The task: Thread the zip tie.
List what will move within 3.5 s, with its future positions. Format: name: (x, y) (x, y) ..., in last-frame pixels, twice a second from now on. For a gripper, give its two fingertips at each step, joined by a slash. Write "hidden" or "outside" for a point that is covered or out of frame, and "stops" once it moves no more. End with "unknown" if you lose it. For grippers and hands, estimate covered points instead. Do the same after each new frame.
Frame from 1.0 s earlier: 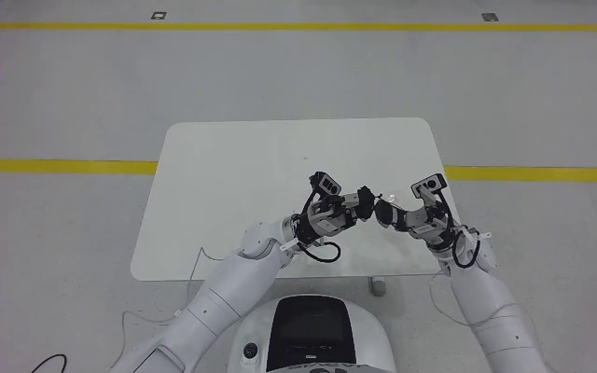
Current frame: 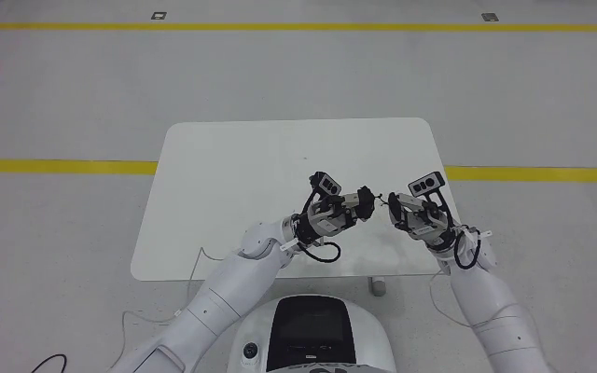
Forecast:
robot's right gripper: (398, 196)/(388, 201) (395, 199)/(386, 203) (388, 204)/(387, 205) (375, 216)/(375, 217) (379, 204)/(379, 205) (414, 188)/(389, 200) (471, 185)/(414, 201) (493, 178)/(428, 193)

